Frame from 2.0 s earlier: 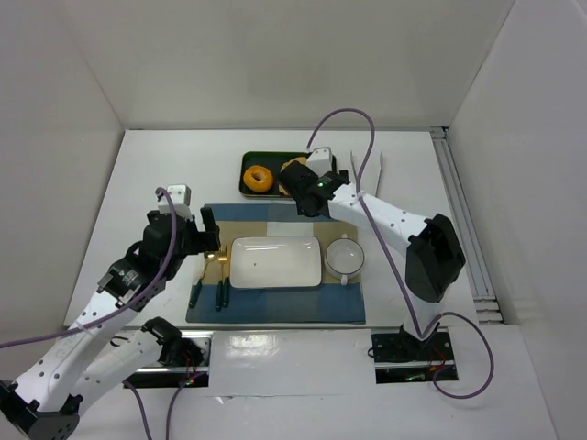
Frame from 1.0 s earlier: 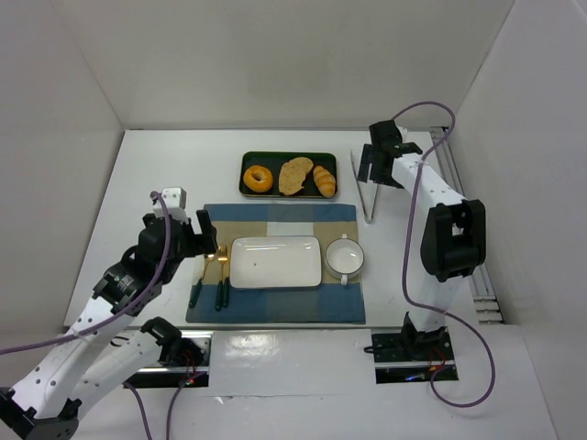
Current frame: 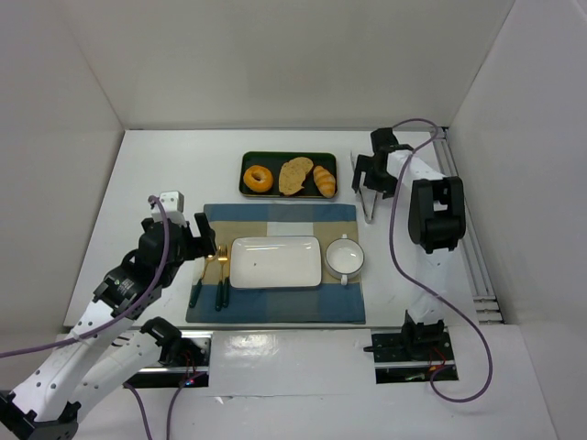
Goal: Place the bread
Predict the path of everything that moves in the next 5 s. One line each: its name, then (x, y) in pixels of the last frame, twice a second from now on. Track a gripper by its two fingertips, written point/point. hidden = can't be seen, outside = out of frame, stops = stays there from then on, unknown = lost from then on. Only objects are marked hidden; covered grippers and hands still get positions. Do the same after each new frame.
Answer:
metal tongs: (367, 185) (364, 184) (363, 184) (364, 178) (365, 152) (349, 151) (326, 162) (302, 172) (292, 165) (290, 154) (290, 167)
robot's right gripper: (357, 191)/(383, 197) (352, 187)/(375, 191) (354, 188)/(372, 191) (357, 187)/(370, 190) (364, 147)/(378, 151) (341, 158)/(356, 159) (319, 165)/(332, 164) (299, 181)/(309, 179) (288, 169)/(300, 166) (287, 156)/(302, 152) (285, 173)/(300, 167)

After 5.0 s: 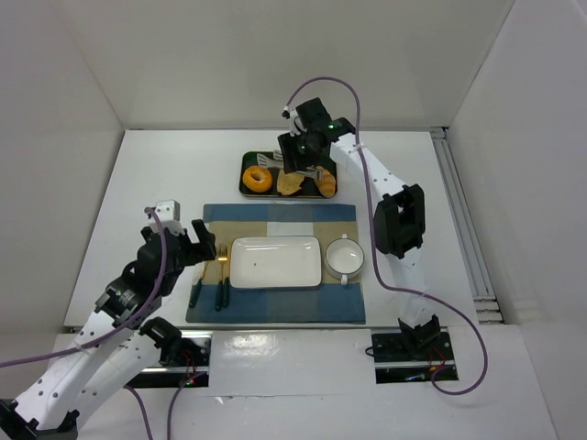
orange bagel: (258, 179) (258, 179) (258, 179) (258, 178) (265, 166) (270, 162) (279, 208) (282, 250) (282, 255) stops
metal tongs: (290, 167) (287, 168) (283, 180) (284, 179) (290, 171) (301, 173) (312, 216) (316, 253) (316, 259) (314, 260) (313, 245)
robot's right gripper: (286, 171)/(301, 166) (283, 174)/(298, 169) (278, 186)/(292, 179) (281, 183)/(288, 180) (287, 174)/(295, 171) (299, 179)/(307, 176) (309, 224)/(318, 221) (313, 258)/(321, 254) (312, 265)/(321, 260) (308, 267)/(325, 258) (301, 250)/(318, 242)

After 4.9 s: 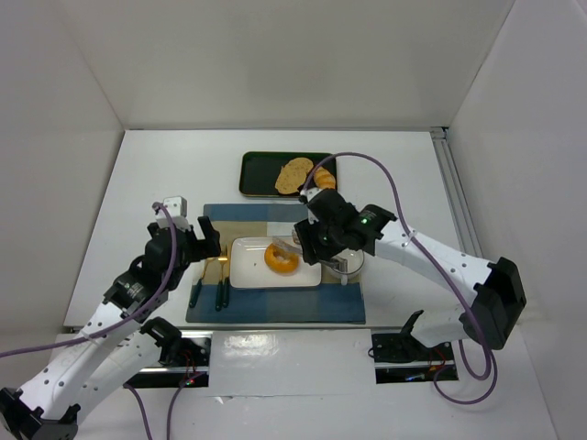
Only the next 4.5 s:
metal tongs: (311, 252) (319, 217) (348, 186) (375, 173) (380, 181) (374, 196) (371, 204) (376, 199) stops
robot's left gripper: (185, 235)/(217, 231) (186, 235)/(219, 231) (189, 236)/(222, 233) (190, 235)/(223, 232) (190, 235)/(223, 232) (190, 235)/(223, 232) (190, 235)/(223, 233) (190, 235)/(222, 232) (184, 224)/(218, 221) (180, 217)/(216, 216)
robot's right gripper: (304, 258)/(322, 250) (303, 234)/(322, 226) (348, 179)/(367, 179) (370, 172)/(388, 176) (375, 182)/(392, 187) (364, 201)/(381, 203) (365, 208)/(382, 209) (366, 203)/(394, 206) (362, 152)/(393, 158) (337, 173)/(370, 175)

